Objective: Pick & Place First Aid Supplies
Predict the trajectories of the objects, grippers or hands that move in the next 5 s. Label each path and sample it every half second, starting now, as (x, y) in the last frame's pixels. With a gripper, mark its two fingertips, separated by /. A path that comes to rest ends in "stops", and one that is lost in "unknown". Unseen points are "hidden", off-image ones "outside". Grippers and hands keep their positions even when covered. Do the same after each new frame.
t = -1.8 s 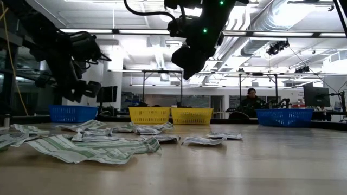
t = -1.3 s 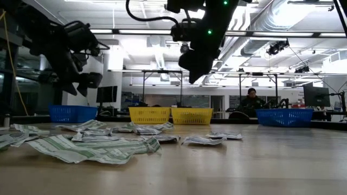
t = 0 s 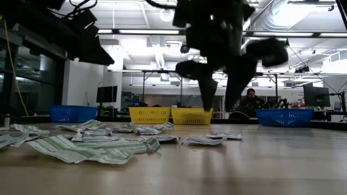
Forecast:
small white wipe packet: (224, 136) (226, 135) (228, 134) (231, 134) (235, 134) (239, 134) (239, 134) (238, 134) (237, 134) (238, 133) (234, 125)
robot's left gripper: (110, 62)/(114, 61) (113, 61)/(115, 59) (109, 56)/(110, 53) (109, 56)/(110, 52) (109, 56)/(110, 52) (108, 56)/(110, 53) stops
robot's right gripper: (228, 110)/(209, 111) (230, 136)/(212, 132) (237, 139)/(223, 136) (233, 138)/(232, 138) (237, 138)/(226, 135) (238, 131)/(220, 125) (234, 131)/(215, 126) (237, 132)/(219, 128) (246, 147)/(231, 145) (249, 147)/(242, 147) (237, 134)/(237, 134)

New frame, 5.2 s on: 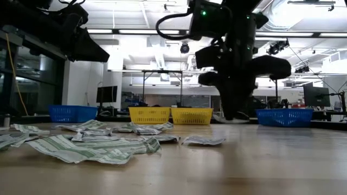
small white wipe packet: (230, 119) (249, 102) (256, 102) (269, 103) hidden hidden hidden hidden hidden hidden hidden
robot's right gripper: (230, 121)/(230, 121) (249, 98)/(249, 98) (261, 99)/(261, 99) (275, 101)/(276, 101) (276, 106)/(277, 105) (274, 108)/(278, 107) (263, 105)/(267, 106) (249, 86)/(252, 89) (235, 71)/(230, 74) (250, 93)/(240, 91) (244, 120)/(229, 113)

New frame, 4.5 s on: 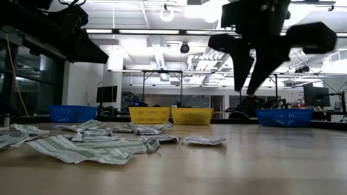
small white wipe packet: (204, 141) (204, 141) (204, 141) (204, 141) (200, 140) (193, 140) (191, 132) (188, 87) (148, 56) (127, 35) (120, 25)
dark-edged white packet: (161, 139) (161, 139) (161, 139) (161, 139) (161, 139) (158, 138) (154, 134) (152, 136) stops
robot's left gripper: (107, 60)/(108, 56) (107, 60)/(108, 56) (107, 60)/(107, 56) (107, 60)/(107, 56) (106, 61)/(106, 57) (105, 62)/(105, 57) (104, 64)/(104, 59) (104, 64)/(104, 58) (109, 49)/(106, 43) (109, 45)/(103, 39) (115, 41)/(109, 37)
robot's right gripper: (250, 93)/(240, 91) (244, 120)/(229, 113) (236, 140)/(220, 129) (228, 145)/(213, 133) (220, 144)/(206, 132) (214, 142)/(209, 138) (204, 129)/(204, 129) (203, 84)/(203, 84) (150, 49)/(150, 49) (134, 26)/(134, 26) (125, 15)/(125, 15)

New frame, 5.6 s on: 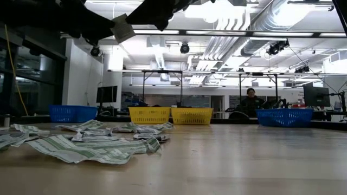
small white wipe packet: (121, 29) (121, 26) (117, 27) (103, 47) (90, 67) (80, 89) (79, 102) hidden hidden hidden hidden
robot's left gripper: (119, 30)/(114, 24) (118, 29)/(118, 29) (118, 31)/(118, 31) (110, 52)/(110, 52) (94, 64)/(94, 64) (81, 84)/(81, 84) (80, 98)/(80, 98) (80, 98)/(81, 98) (77, 96)/(86, 100) (91, 89)/(98, 92) (95, 78)/(102, 81)
robot's right gripper: (127, 20)/(127, 20) (125, 15)/(125, 15) (128, 16)/(128, 18) (167, 38)/(170, 37) (192, 53)/(194, 51) (192, 53)/(194, 52) (192, 53)/(194, 52) (192, 53)/(193, 52) (192, 54)/(194, 52) (191, 80)/(191, 80) (183, 96)/(186, 101)

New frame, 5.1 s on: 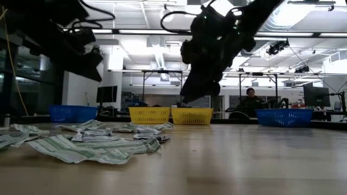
green and white wrapped bandage: (156, 127) (156, 127) (156, 127) (156, 127) (156, 127) (156, 127) (157, 126) (157, 126) (161, 128) (171, 112) (179, 105)
green and white wrapped bandage: (137, 127) (137, 127) (137, 127) (137, 127) (137, 127) (137, 127) (137, 127) (138, 126) (142, 126) (158, 114) (160, 116)
robot's left gripper: (95, 75)/(102, 77) (87, 60)/(91, 59) (90, 50)/(92, 48) stops
robot's right gripper: (181, 94)/(184, 101) (180, 97)/(183, 105) (178, 109)/(182, 118) (171, 119)/(175, 128) (167, 118)/(172, 128) (163, 118)/(168, 127) (160, 121)/(163, 127) (162, 119)/(163, 121) (168, 125)/(168, 125) (175, 100)/(175, 100) (189, 90)/(189, 90)

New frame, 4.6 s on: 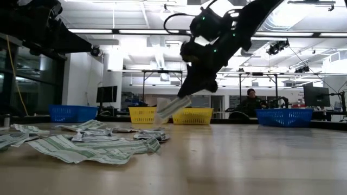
green and white wrapped bandage: (173, 108) (181, 104) (188, 100) (194, 97) hidden hidden hidden hidden hidden hidden hidden
green and white wrapped bandage: (162, 111) (160, 117) (158, 122) (157, 127) stops
robot's right gripper: (178, 97)/(178, 97) (192, 87)/(192, 87) (203, 87)/(203, 87) (196, 92)/(196, 92) (196, 96)/(199, 96) (187, 93)/(188, 92) (186, 85)/(184, 85) (179, 96)/(177, 96) (186, 118)/(181, 116) (173, 116)/(168, 114) (173, 128)/(168, 126)

